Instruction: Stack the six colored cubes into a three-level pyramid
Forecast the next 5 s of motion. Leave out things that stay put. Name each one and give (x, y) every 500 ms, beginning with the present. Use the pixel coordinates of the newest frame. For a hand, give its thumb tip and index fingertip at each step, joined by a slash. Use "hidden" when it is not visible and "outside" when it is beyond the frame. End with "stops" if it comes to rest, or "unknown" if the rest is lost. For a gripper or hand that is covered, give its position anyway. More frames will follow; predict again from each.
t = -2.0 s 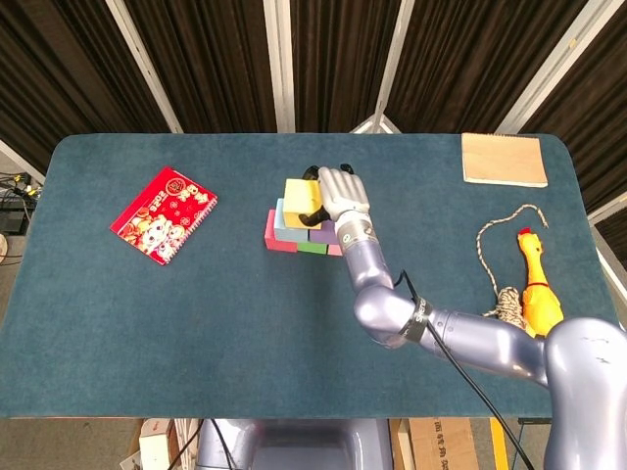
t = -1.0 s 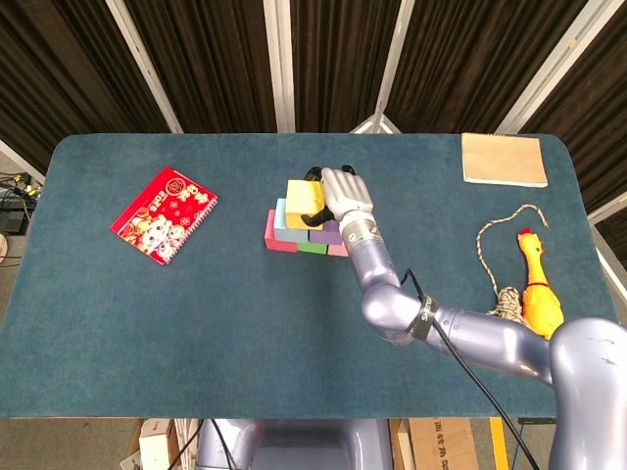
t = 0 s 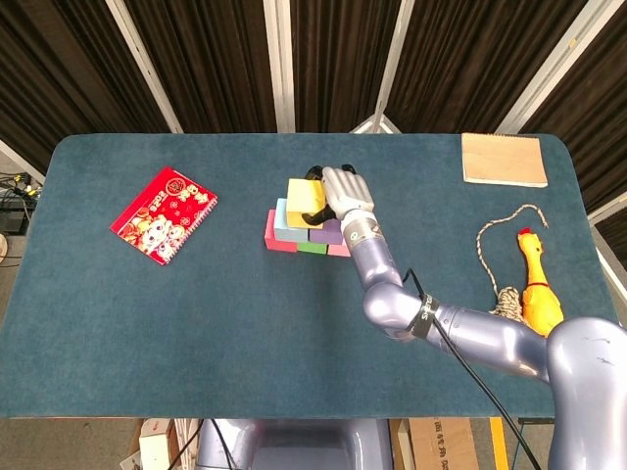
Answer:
five-fingered robot hand: (302, 215)/(306, 179) (300, 215)/(304, 179) (301, 216)/(304, 179) (302, 216)/(305, 173) (302, 220)/(304, 170) (302, 223)/(304, 169) (307, 223)/(309, 167) (339, 219)/(344, 157) (378, 238)/(382, 177) (398, 275)/(400, 221) (396, 297)/(396, 249)

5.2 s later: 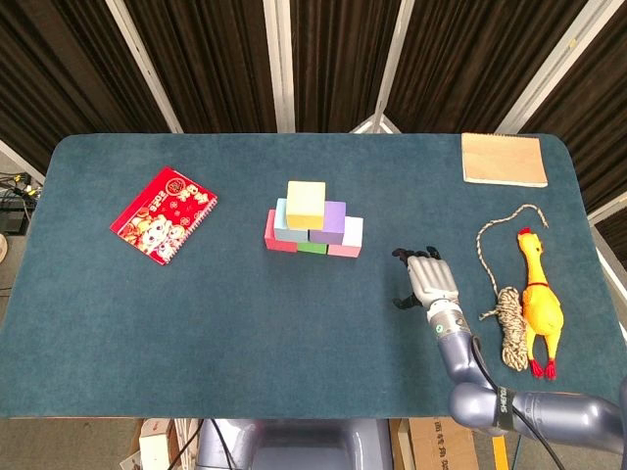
five-fingered robot hand: (393, 301)/(392, 254) (386, 298)/(386, 252) (377, 293)/(377, 249) (368, 289)/(369, 246) (359, 289)/(362, 245) (354, 288)/(358, 246) (354, 286)/(357, 244) (363, 283)/(365, 239) (364, 278)/(366, 232) (360, 276)/(362, 229) (353, 275)/(355, 228)

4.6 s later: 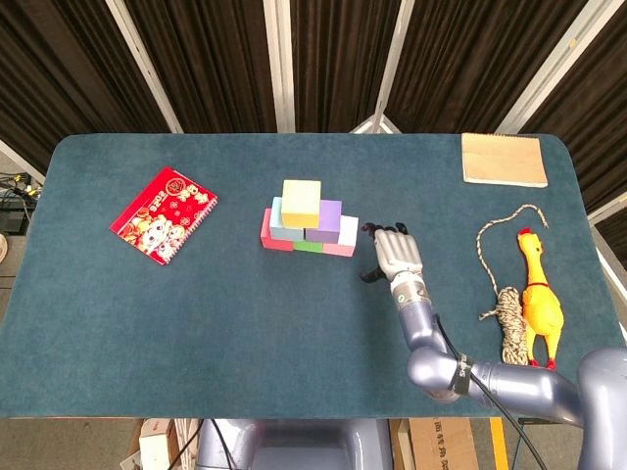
five-fingered robot hand: (360, 275)/(362, 228) (352, 275)/(354, 228) (348, 276)/(349, 229) (343, 276)/(345, 230) (339, 276)/(341, 229) (336, 275)/(338, 228) (334, 275)/(336, 228) (345, 271)/(347, 223) (407, 257)/(415, 207) (478, 279)/(489, 226) (455, 302)/(460, 251)

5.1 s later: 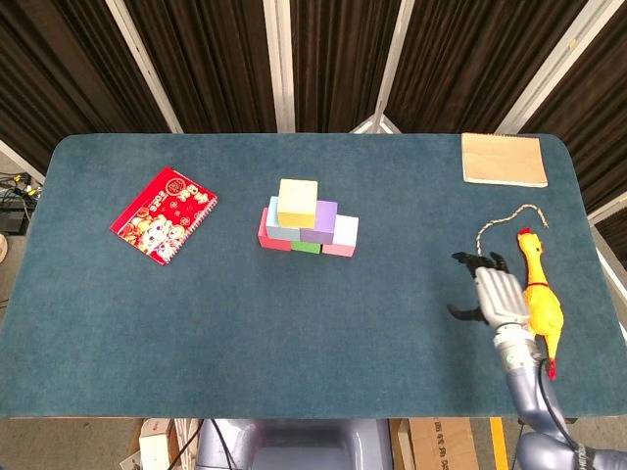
five-fingered robot hand: (448, 306)/(452, 256) (404, 302)/(406, 254) (381, 297)/(382, 251) (370, 291)/(371, 247) (363, 287)/(364, 243) (357, 286)/(359, 242) (351, 286)/(354, 242) (348, 285)/(351, 242) (352, 285)/(356, 241) (389, 290)/(393, 244) (426, 299)/(431, 251)

